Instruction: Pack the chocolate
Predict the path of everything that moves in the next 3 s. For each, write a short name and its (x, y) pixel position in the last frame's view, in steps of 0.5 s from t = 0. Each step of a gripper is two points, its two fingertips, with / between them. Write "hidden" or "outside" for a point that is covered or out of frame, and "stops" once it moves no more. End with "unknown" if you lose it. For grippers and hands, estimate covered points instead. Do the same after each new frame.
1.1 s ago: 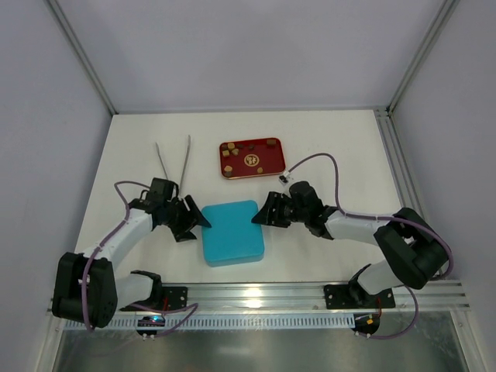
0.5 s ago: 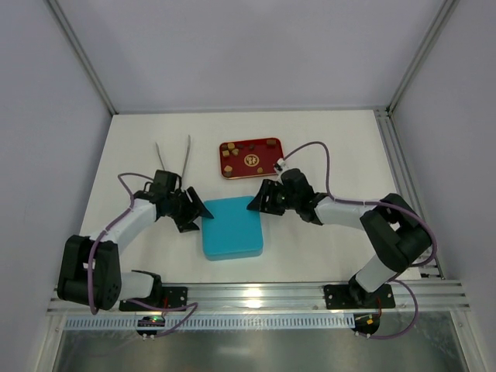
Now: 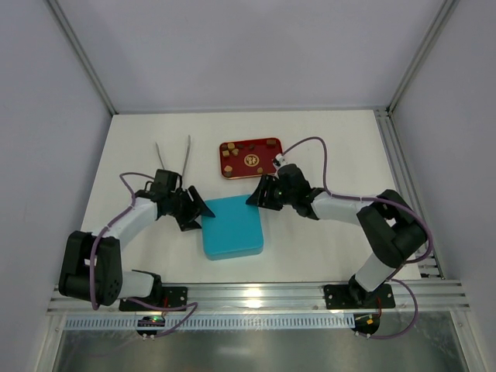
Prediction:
teal square box: (233, 227) (241, 229) (246, 229) (247, 227) (249, 225) stops
robot's left gripper: (201, 226)/(213, 216) (209, 231)/(221, 222) (215, 234)/(226, 226) (214, 228)/(225, 220) (219, 219)/(228, 212) (219, 214)/(228, 208) (199, 196)/(216, 190)
robot's right gripper: (248, 203)/(258, 205) (254, 206)/(262, 207) (260, 206)/(267, 207) (267, 218)/(274, 219) (272, 224)/(278, 225) (277, 228)/(287, 230) (282, 195)/(300, 197)

